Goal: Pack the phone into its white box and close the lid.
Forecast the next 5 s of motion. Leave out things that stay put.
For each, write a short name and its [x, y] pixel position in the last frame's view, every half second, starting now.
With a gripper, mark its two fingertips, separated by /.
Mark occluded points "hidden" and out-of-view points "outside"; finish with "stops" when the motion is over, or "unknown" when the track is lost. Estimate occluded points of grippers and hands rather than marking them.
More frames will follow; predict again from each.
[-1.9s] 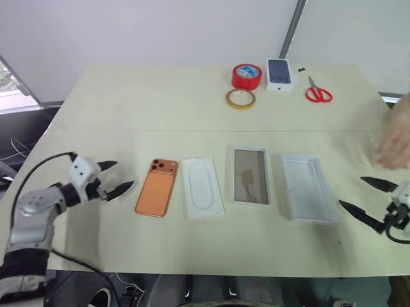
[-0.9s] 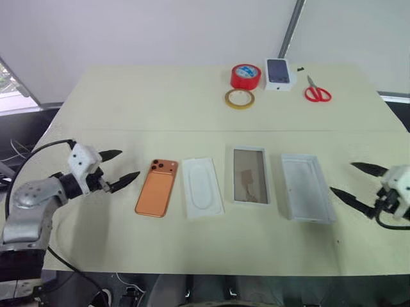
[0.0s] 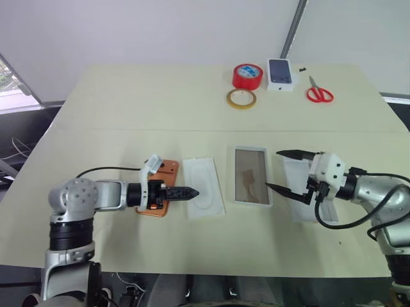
white insert tray: [204, 187] [205, 187] [207, 176] [203, 151] [216, 145] [229, 158] [235, 174] [235, 174] [235, 174] [233, 174] [230, 173]
white box base with brown interior: [252, 176] [252, 176] [252, 176] [249, 175] [235, 174] [236, 175] [235, 175] [235, 175] [235, 175] [233, 175] [230, 175]
left gripper: [199, 193]/[193, 194] [197, 194]/[193, 194] [197, 181]/[195, 182] [194, 158]/[192, 159] [205, 152]/[204, 153] [218, 161]/[217, 162] [222, 165]/[221, 168] [201, 158]/[206, 164] [180, 150]/[191, 161] [161, 154]/[160, 161] [146, 180]/[142, 183]
right gripper: [275, 153]/[265, 184] [277, 152]/[265, 182] [262, 173]/[254, 199] [242, 199]/[241, 205] [236, 194]/[233, 202] [265, 182]/[261, 203] [274, 175]/[268, 192] [255, 178]/[251, 189] [236, 182]/[235, 185] [212, 153]/[212, 155] [180, 177]/[180, 179]

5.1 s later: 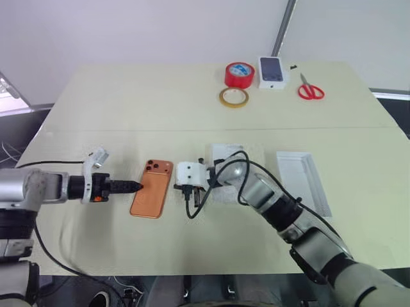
orange phone: [152, 189] [156, 186] [156, 186] [166, 168] [174, 157] [178, 156] [180, 156] [186, 156] [196, 157] [199, 156] [182, 141]
white insert tray: [229, 173] [233, 175] [231, 174] [232, 174] [233, 173] [232, 172] [232, 171] [227, 170] [220, 172] stops
white box base with brown interior: [229, 175] [233, 176] [231, 175] [232, 175] [233, 174] [232, 174] [232, 173] [227, 173] [220, 174] stops
left gripper: [143, 186]/[140, 188] [164, 182]/[159, 184] [164, 184]/[161, 186] [171, 165]/[170, 167] [180, 154]/[178, 156] [185, 153]/[183, 155] [187, 153]/[185, 155] [192, 154]/[190, 156] [203, 156]/[201, 157] [206, 153]/[204, 155] [188, 138]/[186, 139]
right gripper: [174, 185]/[174, 187] [173, 184]/[173, 186] [175, 173]/[175, 175] [212, 180]/[213, 203] [227, 195]/[227, 206] [228, 199]/[228, 206] [228, 199]/[228, 205] [224, 198]/[224, 206] [216, 193]/[215, 214] [212, 182]/[211, 212] [210, 175]/[210, 181]

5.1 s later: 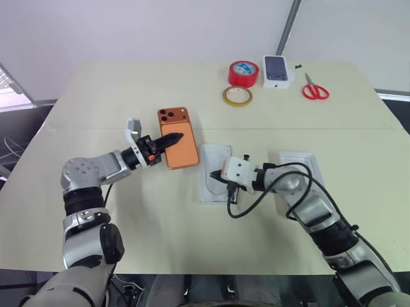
orange phone: [178, 138] [183, 147] [198, 158] [212, 167] [215, 173] [214, 173] [216, 174] [230, 178] [261, 188] [284, 198] [283, 198]
white insert tray: [217, 173] [217, 174] [219, 174] [219, 174] [217, 174] [216, 174] [217, 174] [230, 178] [261, 188] [284, 198] [283, 199]
white box base with brown interior: [217, 175] [217, 175] [219, 175] [219, 175] [217, 175] [216, 175] [217, 175] [230, 179] [261, 190] [284, 199] [283, 200]
white box lid with orange phone picture: [306, 186] [306, 186] [307, 187] [307, 187] [305, 186] [304, 185] [305, 186] [312, 189] [326, 194] [339, 199] [340, 199]
left gripper: [184, 134]/[182, 136] [189, 144]/[187, 146] [204, 156]/[203, 157] [221, 163]/[218, 166] [231, 166]/[224, 169] [223, 166]/[217, 168] [202, 165]/[197, 167] [196, 171]/[193, 173] [235, 185]/[233, 187] [264, 197]/[262, 199] [253, 186]/[252, 187]
right gripper: [210, 173]/[210, 175] [220, 175]/[219, 178] [243, 157]/[237, 170] [259, 153]/[247, 178] [256, 150]/[244, 177] [249, 151]/[237, 177] [244, 154]/[236, 172] [253, 165]/[250, 170] [281, 181]/[280, 185] [300, 195]/[300, 198] [304, 191]/[303, 193]

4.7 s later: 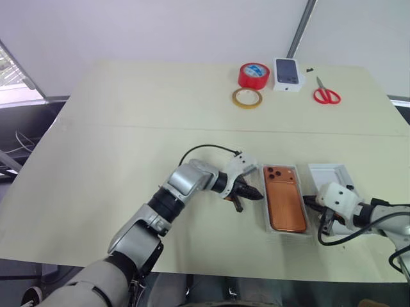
white box lid with orange phone picture: [339, 199] [341, 199] [348, 200] [346, 200] [345, 198] [343, 197] [343, 197] [343, 197] [343, 197] [324, 172] [293, 142]
left gripper: [264, 197]/[263, 198] [245, 178]/[244, 180] [204, 146]/[213, 163] [192, 155]/[196, 187] [193, 160]/[197, 193] [195, 163]/[198, 197] [198, 164]/[200, 199] [200, 165]/[202, 200] [202, 165]/[204, 200] [202, 164]/[205, 198] [202, 161]/[206, 195]
right gripper: [302, 197]/[302, 200] [305, 187]/[304, 189] [324, 171]/[312, 187] [304, 205]/[302, 205] [311, 189]/[313, 193] [311, 197]/[315, 201] [308, 199]/[312, 203] [306, 198]/[310, 202] [311, 201]/[314, 204] [303, 176]/[306, 178] [281, 146]/[282, 149]

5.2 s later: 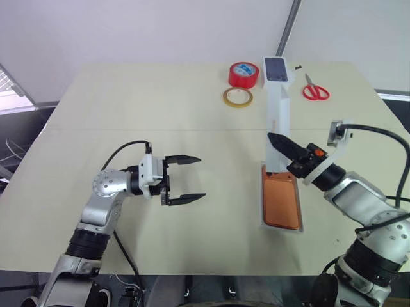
white box lid with orange phone picture: [277, 129] [245, 162] [249, 184] [258, 189] [268, 194] [276, 200] [279, 200] [282, 198] [283, 194] [287, 194] [283, 194]
left gripper: [202, 160]/[206, 194] [202, 156]/[209, 187] [222, 176]/[224, 184] [244, 182]/[244, 184] [260, 180]/[260, 181] [266, 181]/[266, 183] [259, 185]/[259, 187] [257, 184]/[257, 185] [259, 179]/[259, 180] [265, 175]/[265, 177] [262, 174]/[262, 175]
right gripper: [268, 133]/[269, 136] [239, 164]/[241, 166] [242, 183]/[244, 185] [250, 182]/[253, 185] [304, 160]/[302, 165] [322, 164]/[313, 167] [307, 174]/[303, 177] [300, 180]/[300, 182] [303, 179]/[302, 182] [309, 183]/[307, 185] [304, 183]/[304, 185]

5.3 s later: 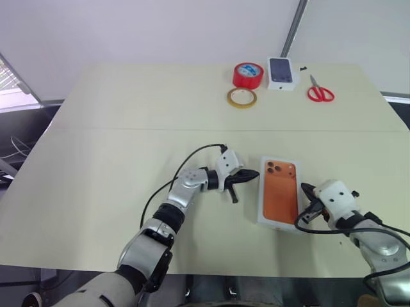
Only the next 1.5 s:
left gripper: [260, 173]/[260, 174] [240, 165]/[244, 172] [215, 159]/[223, 173] [190, 154]/[202, 175]
right gripper: [302, 183]/[301, 185] [301, 175]/[295, 183] [297, 171]/[285, 186] [293, 168]/[275, 189]

